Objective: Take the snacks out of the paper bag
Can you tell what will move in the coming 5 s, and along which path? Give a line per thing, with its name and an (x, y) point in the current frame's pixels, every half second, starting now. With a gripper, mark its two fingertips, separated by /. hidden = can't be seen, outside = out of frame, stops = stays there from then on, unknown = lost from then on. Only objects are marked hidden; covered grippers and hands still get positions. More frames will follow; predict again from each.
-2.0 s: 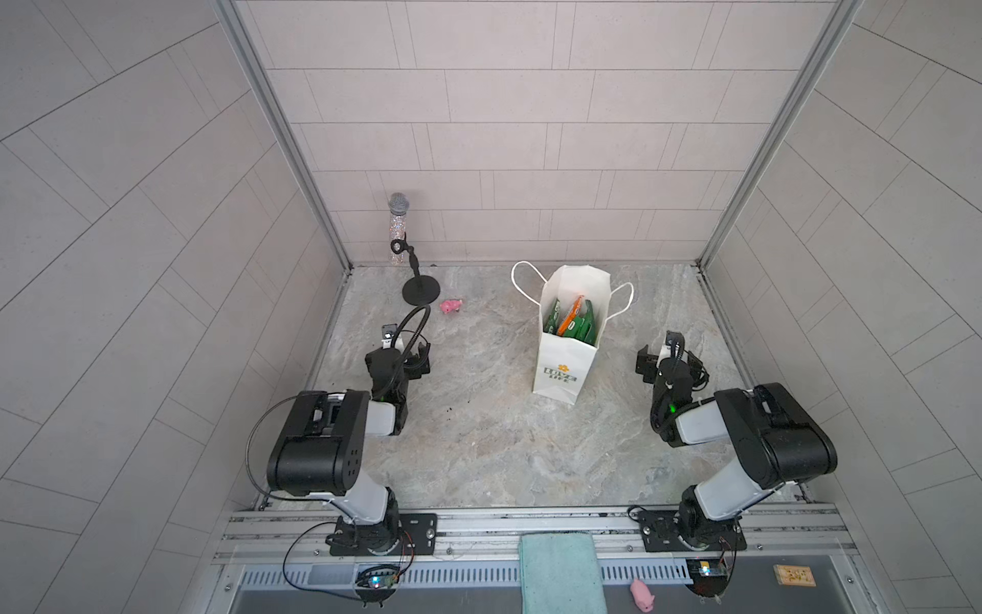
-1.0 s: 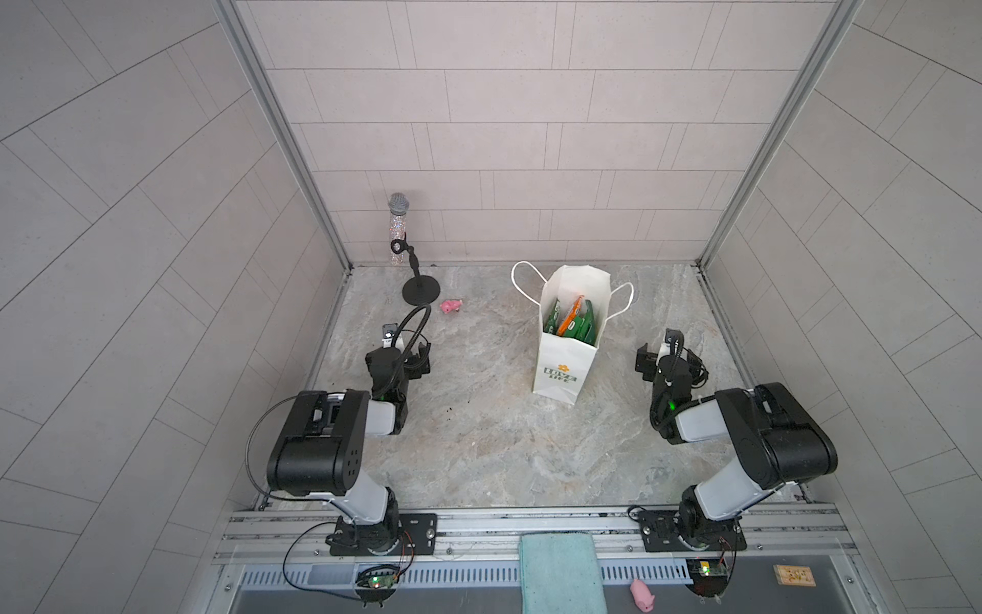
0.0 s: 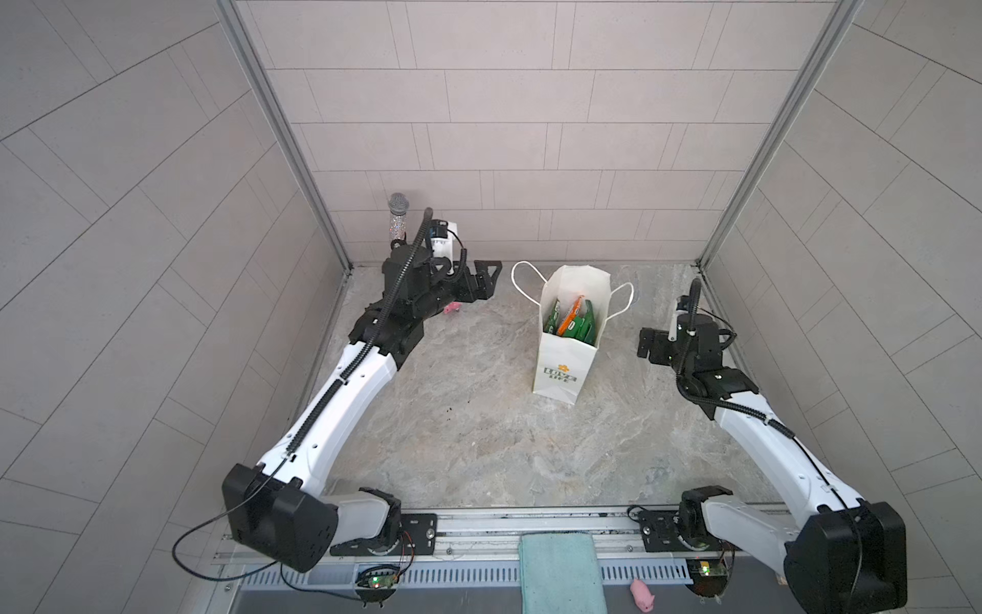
white paper bag: (569, 333) (569, 333) (568, 333) (551, 335) (513, 338) (495, 339) (503, 347) (519, 366) (525, 392) (524, 395) (519, 388)
yellow-green candy packet: (552, 322) (552, 322) (550, 322) (532, 324) (493, 328) (475, 331) (495, 337) (513, 350) (524, 369) stops
orange candy packet: (569, 318) (569, 318) (567, 318) (549, 321) (508, 325) (493, 328) (508, 338) (524, 358) (529, 384) stops
dark green snack packet: (583, 325) (583, 325) (581, 325) (563, 327) (523, 329) (507, 336) (517, 348) (529, 372) (528, 402) (528, 406) (525, 398)
left gripper: (500, 262)/(493, 290) (519, 265)/(512, 279) (526, 268)/(522, 275) (513, 270)/(509, 276) (482, 270)/(479, 276) (477, 270)/(474, 276) (507, 291)/(504, 297) (526, 315)/(523, 321) (529, 327)/(525, 333) (532, 320)/(527, 326) (532, 312)/(528, 318)
right gripper: (638, 350)/(643, 330) (628, 361)/(630, 342) (609, 367)/(611, 348) (578, 371)/(583, 353) (537, 379)/(543, 359) (519, 382)/(522, 369) (563, 379)/(563, 364) (611, 375)/(609, 357) (617, 395)/(600, 368) (579, 414)/(584, 392) (552, 423)/(564, 406)

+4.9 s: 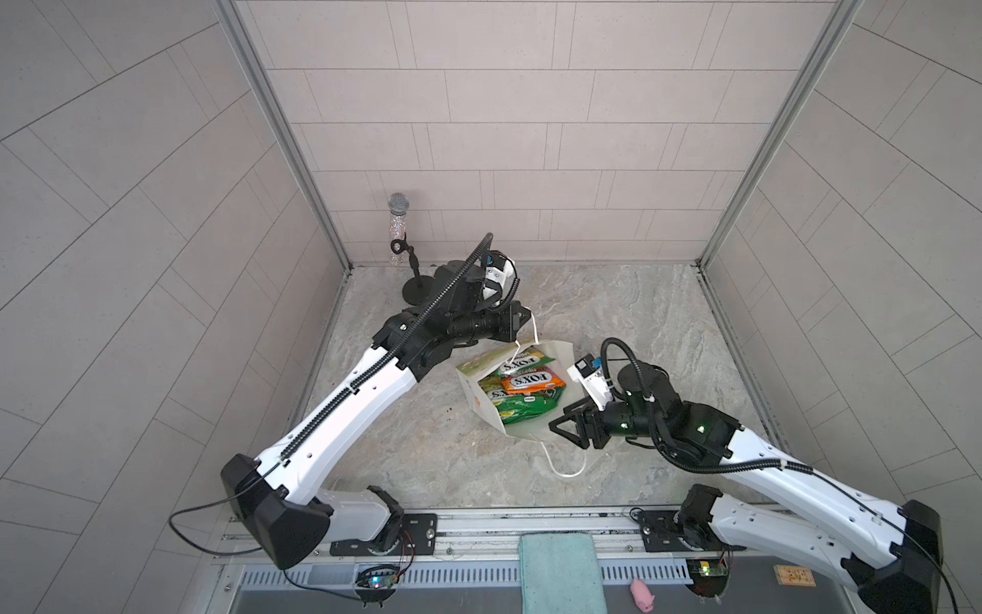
yellow-green candy packet: (520, 365) (524, 368) (525, 370) (525, 370) hidden hidden hidden hidden (535, 365) (544, 365) (556, 363)
right gripper: (549, 427)/(565, 408) (561, 409)/(563, 398) (558, 402)/(563, 390) (536, 404)/(545, 388) (536, 392)/(545, 377) (538, 385)/(547, 370) (536, 381)/(545, 367) (535, 376)/(542, 366) (538, 371)/(542, 365) (547, 368)/(550, 363) (563, 365)/(565, 360)

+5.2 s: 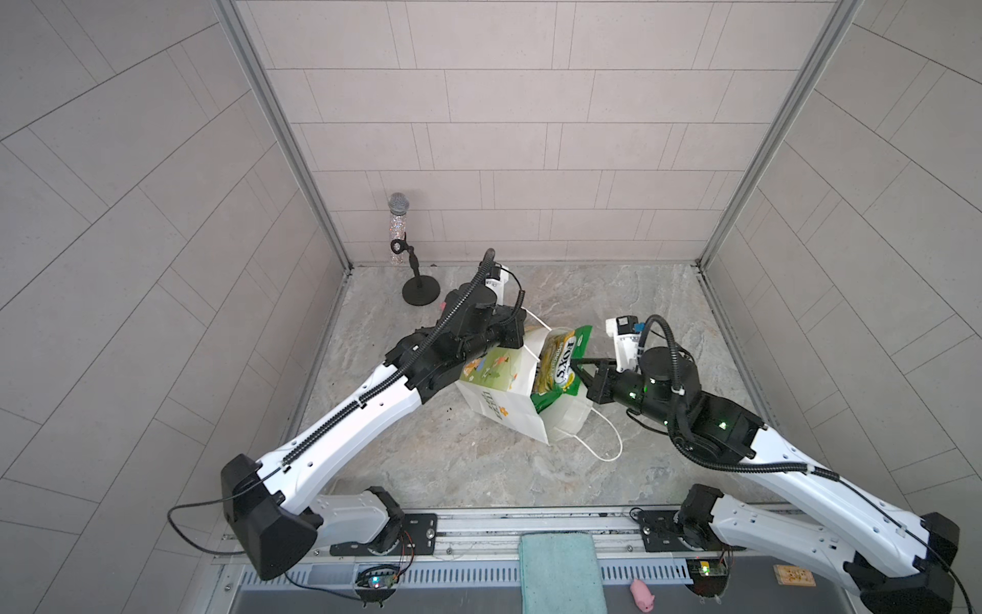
yellow-green candy packet: (562, 362) (613, 343) (645, 328) (622, 324) (593, 298) (597, 307) (603, 313) stops
right gripper: (571, 364)/(572, 359) (622, 343)/(624, 338) (649, 326)/(651, 320) (627, 320)/(630, 310) (604, 290)/(607, 284) (617, 304)/(620, 299) (626, 314)/(630, 307) (637, 324)/(640, 316) (612, 376)/(615, 370) (566, 413)/(569, 407) (555, 410)/(559, 401)

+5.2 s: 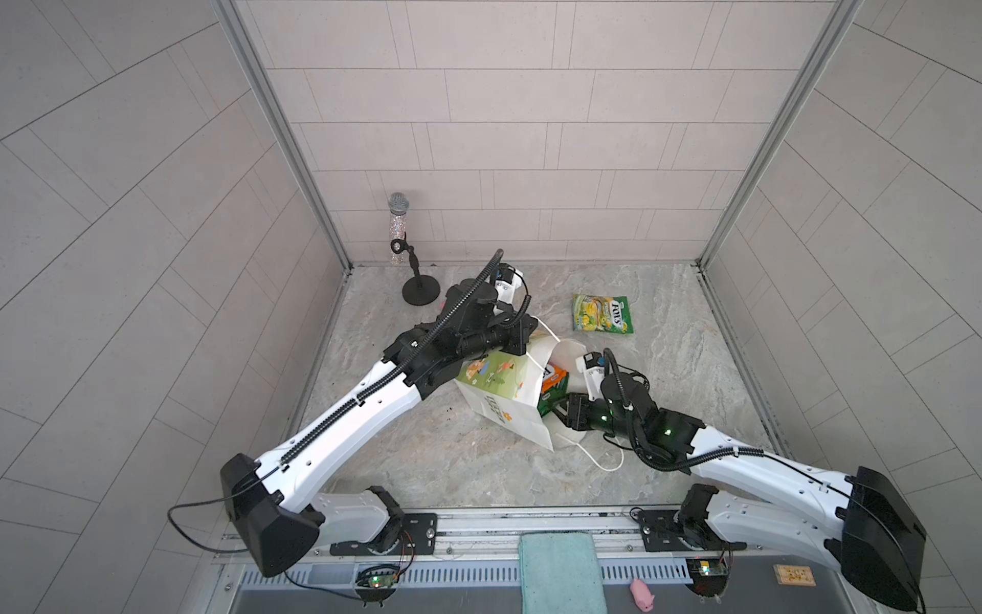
orange candy packet: (545, 379) (545, 378) (543, 376) (543, 376) (545, 376) (552, 375) (559, 374) (570, 370) (589, 363) (626, 348) (658, 345)
right gripper: (551, 408)/(555, 399) (545, 396)/(551, 385) (540, 391)/(548, 379) (542, 389)/(548, 379) (544, 386)/(549, 379) (549, 384)/(553, 377) (554, 381)/(557, 374) (568, 374)/(571, 367) (595, 360)/(598, 354) (637, 341)/(640, 336) (664, 341)/(667, 333)

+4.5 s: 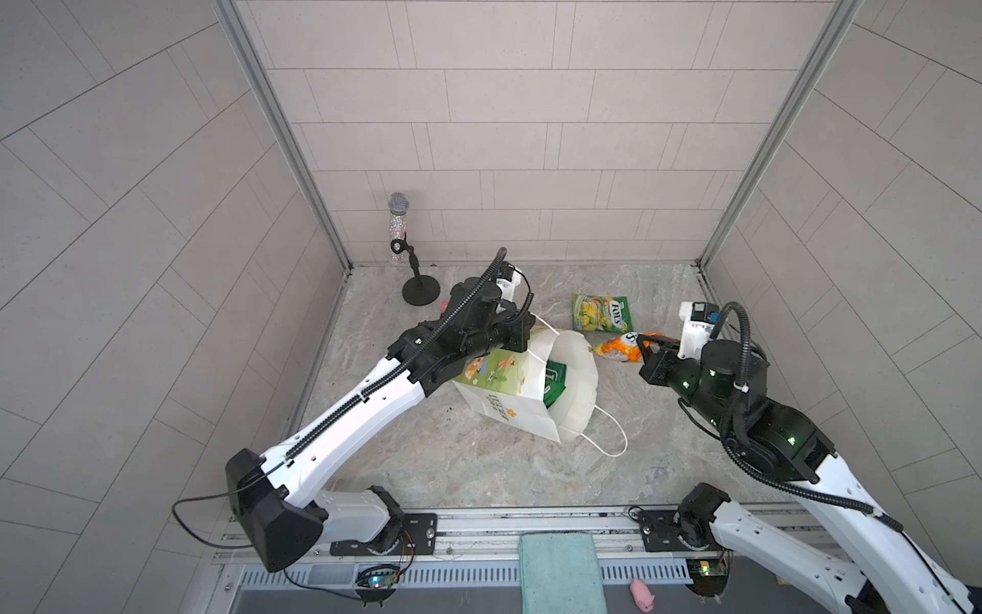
orange candy packet: (626, 348) (658, 345) (652, 321) (655, 289) (652, 305) (658, 313) stops
right gripper: (637, 341)/(640, 336) (664, 341)/(667, 333) (654, 312)/(658, 305) (655, 282)/(660, 278) (658, 318)/(663, 310) (661, 330)/(671, 316) (638, 350)/(644, 340) (615, 370)/(617, 364) (581, 409)/(585, 403) (560, 420)/(564, 413) (550, 413)/(557, 403)

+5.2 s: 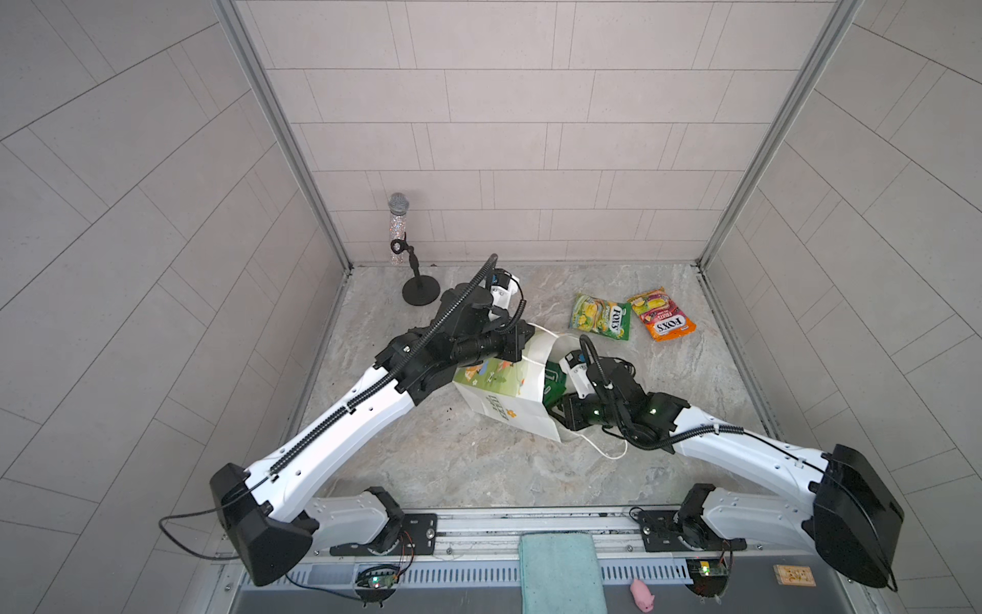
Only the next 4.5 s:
dark green snack packet: (548, 382) (548, 382) (544, 378) (543, 376) (540, 375) (541, 376) (539, 380) (532, 388) (526, 396) (526, 396)
left gripper: (535, 325)/(531, 332) (535, 325)/(531, 332) (537, 327)/(532, 333) (538, 328)/(534, 334) (542, 334)/(538, 340) (538, 338)/(533, 344) (535, 342)/(531, 348) stops
right gripper: (546, 411)/(555, 399) (542, 402)/(548, 385) (538, 397)/(544, 379) (536, 393)/(542, 375) (534, 389)/(540, 372) (540, 383)/(545, 369) (545, 390)/(549, 378) (531, 413)/(536, 394) (517, 422)/(529, 406) (521, 414)/(533, 401)

